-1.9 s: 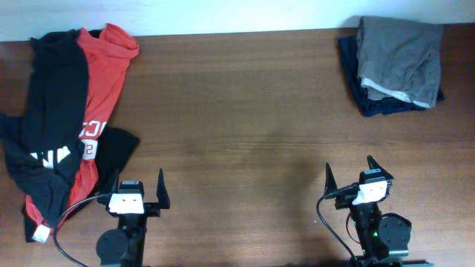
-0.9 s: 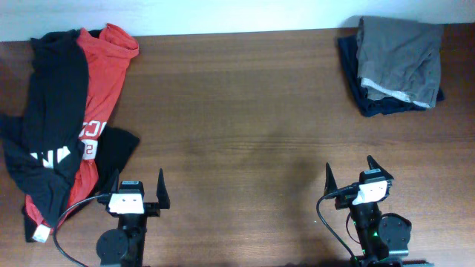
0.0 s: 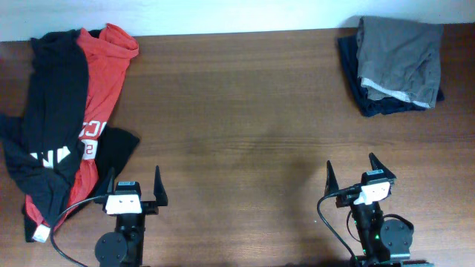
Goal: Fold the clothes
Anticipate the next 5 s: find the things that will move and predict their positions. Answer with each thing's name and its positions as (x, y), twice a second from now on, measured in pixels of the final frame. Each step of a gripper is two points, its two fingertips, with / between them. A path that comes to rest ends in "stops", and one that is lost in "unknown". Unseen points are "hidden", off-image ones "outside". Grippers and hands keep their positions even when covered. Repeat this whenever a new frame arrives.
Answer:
dark green Nike T-shirt: (48, 126) (48, 126) (48, 126) (48, 126) (48, 126) (48, 126) (48, 126) (48, 126) (50, 123) (55, 117) (64, 110)
robot's left gripper: (112, 168)/(154, 166) (113, 165)/(156, 165) (116, 121)/(158, 124) (115, 92)/(155, 94) (83, 111)/(122, 103) (72, 145)/(99, 133) (67, 158)/(90, 147) (72, 159)/(85, 153) (73, 148)/(73, 148) (75, 99)/(75, 99) (106, 85)/(106, 85)
robot's right gripper: (330, 162)/(370, 155) (331, 161)/(372, 151) (318, 124)/(355, 111) (299, 91)/(327, 81) (299, 92)/(327, 84) (294, 98)/(316, 93) (286, 102)/(305, 97) (286, 101)/(305, 96) (286, 100)/(305, 95) stops

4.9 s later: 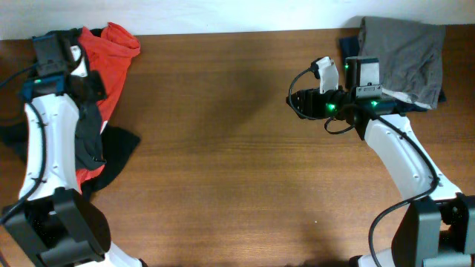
dark green Nike T-shirt: (59, 113) (83, 98) (120, 86) (159, 88) (205, 92) (241, 97) (249, 102) (249, 102) (249, 102) (249, 103) (250, 107)
robot's left gripper: (90, 91)/(90, 91) (147, 72)/(147, 72) (213, 51)/(213, 51) (290, 70)/(290, 70) (311, 71)/(311, 71) (322, 41)/(336, 52) (185, 45)/(216, 48) (129, 77)/(165, 78) (134, 87)/(168, 90) (133, 84)/(167, 89) (134, 92)/(167, 96)
robot's right gripper: (287, 100)/(303, 96) (323, 90)/(345, 86) (357, 101)/(383, 102) (362, 102)/(388, 104) (363, 100)/(389, 104) (376, 96)/(403, 103) (343, 102)/(370, 102) (283, 127)/(307, 131) (277, 131)/(296, 135) (276, 129)/(290, 131) (301, 113)/(301, 113)

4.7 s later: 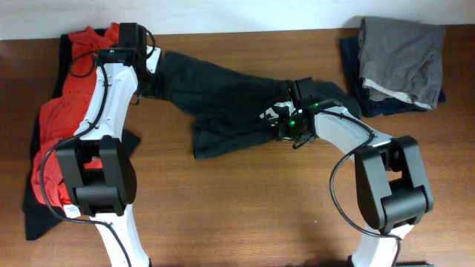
dark green Nike T-shirt: (249, 104) (252, 108) (256, 111) (257, 112) (257, 112) (250, 109) (233, 109) (231, 126) (222, 134) (232, 151) (247, 170)
robot's left gripper: (133, 88)/(167, 93) (137, 92)/(170, 95) (123, 73)/(161, 77) (146, 99)/(177, 106) (171, 112)/(188, 120) (180, 115)/(180, 115) (150, 54)/(150, 54) (130, 57)/(130, 57) (123, 69)/(123, 69) (111, 105)/(111, 105) (83, 118)/(83, 118)
robot's right gripper: (285, 133)/(285, 133) (309, 113)/(309, 113) (330, 106)/(330, 106) (330, 99)/(331, 99) (330, 98)/(330, 98) (330, 98)/(330, 98) (331, 99)/(331, 99) (354, 122)/(355, 122) (355, 124)/(355, 124) (376, 157)/(376, 157) (422, 171)/(422, 171)

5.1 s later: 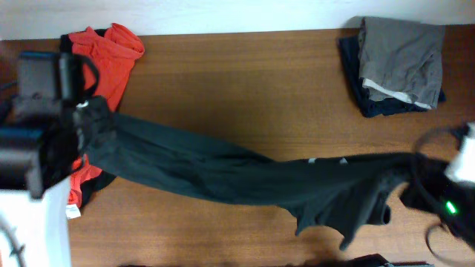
dark green Nike T-shirt: (251, 175) (239, 160) (239, 149) (240, 147) (240, 147) (240, 147) (239, 146) (237, 145) (237, 145) (236, 144) (232, 137)
robot's left gripper: (86, 118)/(86, 118) (127, 110)/(127, 110) (131, 99)/(135, 97) (131, 109)/(157, 104) (142, 119)/(151, 119) (130, 124)/(142, 125) (133, 121)/(133, 121) (126, 107)/(126, 107) (123, 103)/(123, 103) (123, 103)/(123, 103) (102, 65)/(102, 65)
robot's right gripper: (410, 159)/(410, 159) (333, 92)/(333, 92) (332, 72)/(332, 72) (325, 83)/(335, 84) (323, 95)/(333, 96) (323, 95)/(333, 96) (323, 95)/(332, 95) (317, 115)/(326, 116) (310, 127)/(323, 127) (318, 130)/(318, 130) (351, 84)/(351, 84)

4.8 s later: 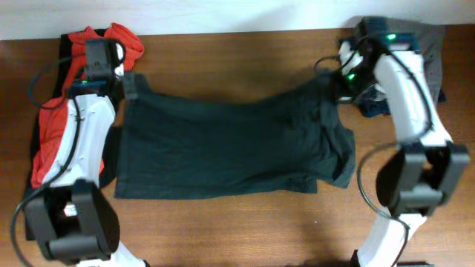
dark green Nike T-shirt: (235, 142) (228, 127) (245, 147) (237, 205) (255, 207) (253, 184) (245, 159) (241, 148) stops
robot's left gripper: (115, 83)/(115, 83) (77, 50)/(77, 50) (34, 70)/(34, 70) outside (20, 118)/(20, 118) (84, 76)/(84, 76) (110, 57)/(110, 57) (124, 39)/(124, 39) (129, 53)/(129, 53) (131, 83)/(131, 83) (128, 98)/(133, 98)
robot's right gripper: (336, 99)/(336, 99) (395, 75)/(395, 75) (471, 126)/(472, 126) outside outside (414, 73)/(414, 73) (337, 51)/(337, 51) (328, 33)/(328, 33) (324, 55)/(324, 55) (334, 80)/(334, 80) (341, 94)/(351, 96)

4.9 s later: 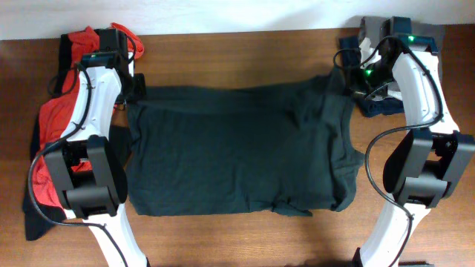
robot's left gripper: (130, 97)/(131, 97) (121, 110)/(139, 108) (100, 100)/(135, 95) (95, 121)/(136, 110) (116, 174)/(150, 156) (127, 199)/(157, 179) (121, 204)/(152, 184) (127, 205)/(149, 190) (132, 200)/(145, 190) (139, 194)/(139, 194) (131, 160)/(131, 160)
robot's right gripper: (343, 93)/(348, 94) (344, 101)/(354, 104) (367, 99)/(384, 103) (369, 135)/(388, 141) (337, 158)/(353, 162) (332, 153)/(348, 157) (328, 155)/(344, 158) (328, 155)/(344, 158) (329, 156)/(344, 159) (329, 158)/(345, 162) (332, 173)/(348, 179)

